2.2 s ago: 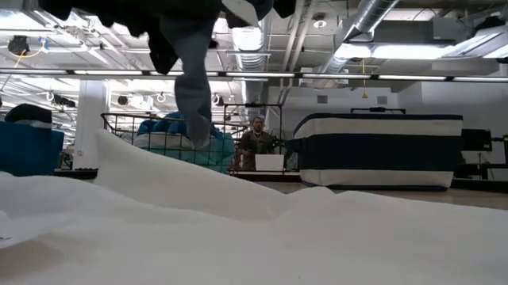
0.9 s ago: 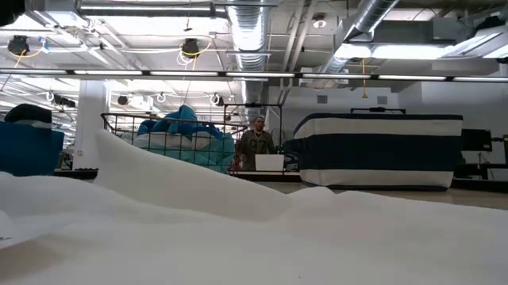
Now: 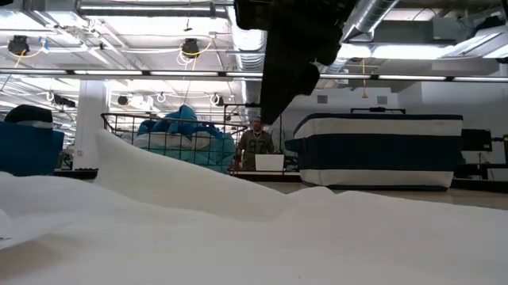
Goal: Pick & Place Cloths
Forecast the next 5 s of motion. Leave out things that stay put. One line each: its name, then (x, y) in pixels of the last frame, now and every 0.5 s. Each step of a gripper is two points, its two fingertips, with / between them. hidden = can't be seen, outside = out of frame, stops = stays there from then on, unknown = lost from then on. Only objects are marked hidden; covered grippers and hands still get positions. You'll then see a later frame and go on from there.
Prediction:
white cloth: (234, 226) (234, 226) (237, 226) (221, 139) (204, 72) (186, 87) (177, 103) (178, 117) (176, 123) (174, 128) (172, 128)
robot's left gripper: outside outside outside outside outside outside outside (133, 25)/(140, 2) (193, 76)/(199, 71) (183, 153)/(183, 153) (177, 150)/(177, 150)
robot's right gripper: (262, 126)/(263, 137) (211, 148)/(233, 159) (215, 266)/(240, 244) (228, 139)/(229, 140) (214, 20)/(214, 20) (201, 41)/(201, 42) (202, 128)/(202, 128) (213, 90)/(223, 89) (258, 5)/(270, 13) outside outside

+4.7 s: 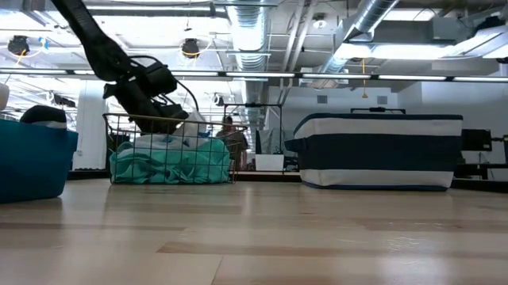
robot's left gripper: (179, 165)/(179, 165) (181, 115)/(181, 115) (176, 50)/(178, 42) outside (145, 14)/(145, 14) (154, 49)/(154, 49) (152, 55)/(152, 55) (145, 62)/(145, 62) (142, 55)/(141, 55) (130, 23)/(130, 23) (121, 31)/(121, 30)
robot's right gripper: outside outside outside outside outside (409, 26)/(409, 26) (395, 60)/(395, 60) (395, 65)/(395, 65) (395, 69)/(395, 69) stops

